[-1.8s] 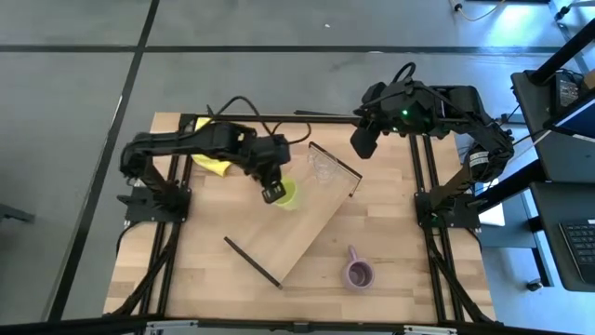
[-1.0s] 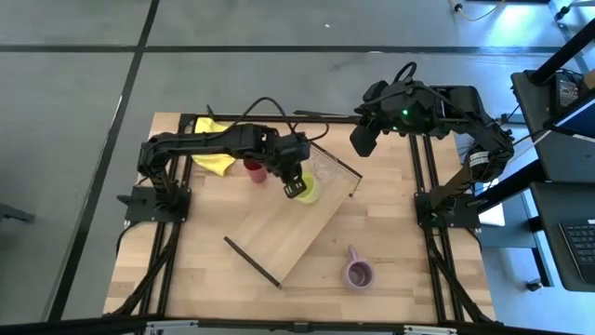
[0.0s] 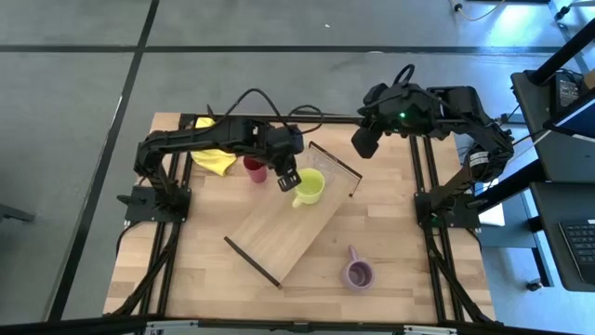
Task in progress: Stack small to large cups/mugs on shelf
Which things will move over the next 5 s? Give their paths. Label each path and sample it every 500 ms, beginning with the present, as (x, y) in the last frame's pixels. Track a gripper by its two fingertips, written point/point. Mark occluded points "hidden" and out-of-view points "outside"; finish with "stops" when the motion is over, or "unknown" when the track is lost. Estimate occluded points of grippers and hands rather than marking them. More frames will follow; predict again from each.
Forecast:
robot's left gripper: (292, 164)/(293, 167) (285, 174)/(286, 176) (288, 175)/(289, 177) (287, 186)/(288, 189) (288, 186)/(289, 188) (286, 176)/(287, 178) (284, 171)/(286, 174) (287, 176)/(288, 179) (287, 176)/(288, 178) (287, 176)/(288, 178) (281, 180)/(283, 183)
robot's right gripper: (352, 120)/(358, 113) (353, 147)/(353, 146) (329, 206)/(329, 206) (316, 214)/(316, 214) (303, 214)/(303, 214) (313, 196)/(313, 196) (325, 200)/(325, 200) (319, 204)/(319, 204) (302, 205)/(302, 205) (289, 206)/(289, 206) (300, 183)/(300, 183)

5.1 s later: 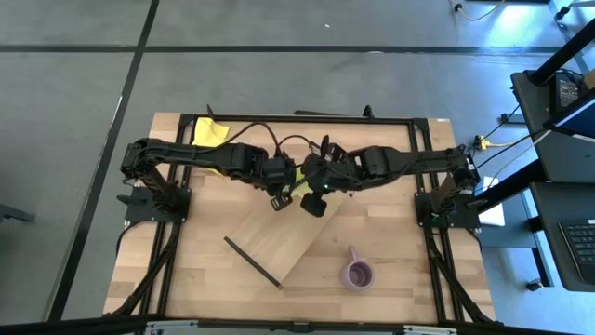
lime green mug: (303, 184) (304, 184) (306, 186) (308, 186) (310, 185) (310, 185) (311, 186) (311, 188) (311, 189) (313, 192) (315, 195)
robot's left gripper: (281, 181)/(282, 184) (287, 189)/(288, 191) (292, 197)/(294, 199) (299, 205)/(301, 207) (298, 200)/(299, 203) (293, 198)/(295, 200) (291, 195)/(292, 197) (291, 186)/(293, 188) (291, 182)/(292, 185) (291, 183)/(292, 186) (291, 188)/(292, 190)
robot's right gripper: (306, 180)/(306, 180) (312, 172)/(312, 172) (316, 173)/(316, 173) (316, 171)/(316, 171) (316, 179)/(316, 179) (314, 187)/(314, 187) (311, 188)/(311, 188) (311, 190)/(311, 190) (311, 194)/(311, 194) (309, 200)/(310, 200) (317, 186)/(317, 185)

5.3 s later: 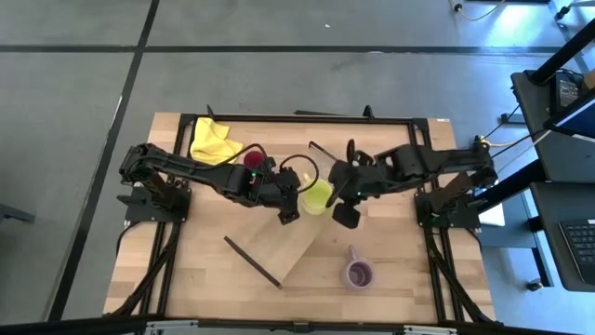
lime green mug: (316, 196) (316, 196) (315, 195) (315, 193) (314, 191) (315, 192) (319, 209) (318, 215) (317, 215) (314, 212) (308, 205)
robot's left gripper: (293, 186)/(294, 189) (296, 190)/(298, 193) (297, 189)/(298, 192) (298, 186)/(299, 189) (297, 183)/(299, 186) (298, 184)/(299, 187) (288, 176)/(290, 178) (280, 183)/(281, 186) (283, 197)/(284, 199) (285, 200)/(287, 203) (279, 209)/(280, 212)
robot's right gripper: (334, 193)/(335, 192) (338, 201)/(338, 201) (333, 210)/(333, 210) (328, 205)/(328, 205) (327, 196)/(327, 196) (329, 194)/(329, 193) (333, 189)/(334, 187) (349, 209)/(350, 206) (341, 230)/(342, 227) (328, 227)/(330, 224) (318, 220)/(320, 217)

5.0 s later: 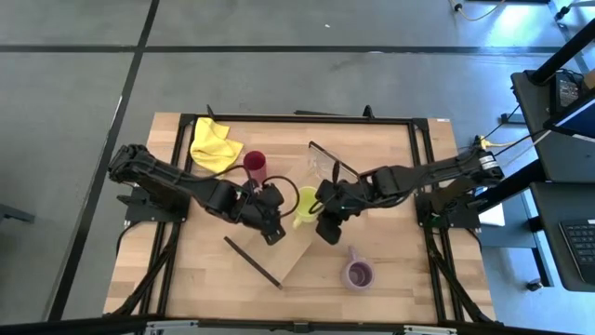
robot's left gripper: (279, 209)/(280, 212) (276, 215)/(277, 218) (286, 229)/(287, 232) (298, 230)/(300, 232) (296, 222)/(298, 224) (295, 216)/(297, 218) (295, 203)/(297, 205) (296, 194)/(297, 197) (297, 192)/(298, 194) (294, 187)/(296, 189) (290, 193)/(291, 195)
robot's right gripper: (318, 220)/(320, 217) (306, 224)/(307, 222) (304, 207)/(305, 204) (308, 195)/(309, 193) (312, 198)/(313, 196) (313, 205)/(314, 202) (311, 201)/(313, 198) (310, 200)/(312, 198) (310, 200)/(312, 197) (309, 198)/(310, 195) (329, 200)/(331, 197)

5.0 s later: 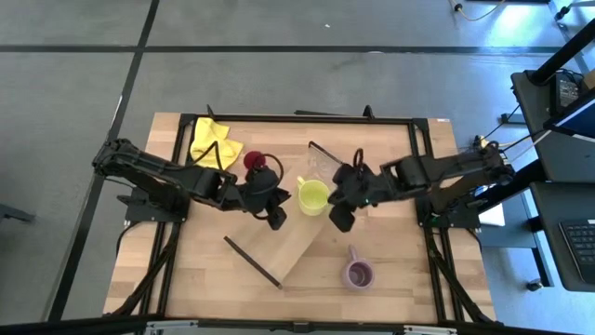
robot's left gripper: (290, 193)/(291, 195) (289, 197)/(291, 199) (292, 194)/(294, 196) (295, 188)/(297, 190) (295, 187)/(297, 189) (291, 186)/(292, 188) (267, 181)/(268, 183) (249, 157)/(251, 159) (254, 161)/(255, 164) (260, 180)/(261, 183) (256, 182)/(257, 185)
robot's right gripper: (329, 200)/(331, 197) (330, 213)/(332, 211) (323, 212)/(325, 210) (322, 206)/(324, 204) (323, 202)/(325, 200) (323, 204)/(325, 202) (305, 208)/(306, 206) (302, 186)/(303, 178) (367, 211)/(373, 204) (374, 245)/(380, 240) (366, 261)/(372, 257)

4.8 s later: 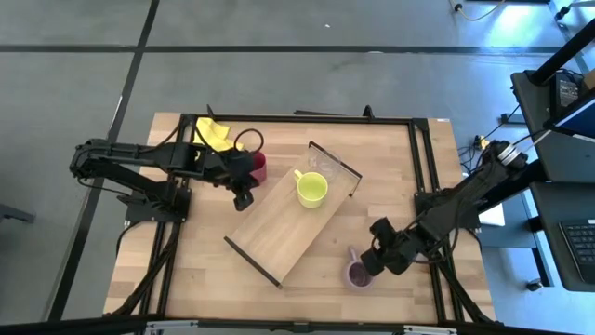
lavender mug: (358, 272) (357, 273) (357, 273) (358, 273) (354, 266) (350, 259) (335, 245) (302, 229) (291, 222) stops
robot's left gripper: (259, 183)/(260, 185) (256, 182)/(257, 184) (256, 182)/(257, 184) (256, 186)/(257, 188) (255, 196)/(255, 199) (251, 202)/(252, 205) (244, 209)/(245, 211) (239, 211)/(240, 213) (236, 205)/(238, 207) stops
robot's right gripper: (367, 260)/(373, 257) (362, 260)/(368, 256) (370, 267)/(375, 263) (366, 272)/(372, 268) (367, 266)/(368, 265) (358, 253)/(359, 251) (349, 233)/(350, 231) (310, 211)/(311, 208) (296, 209)/(297, 207) stops

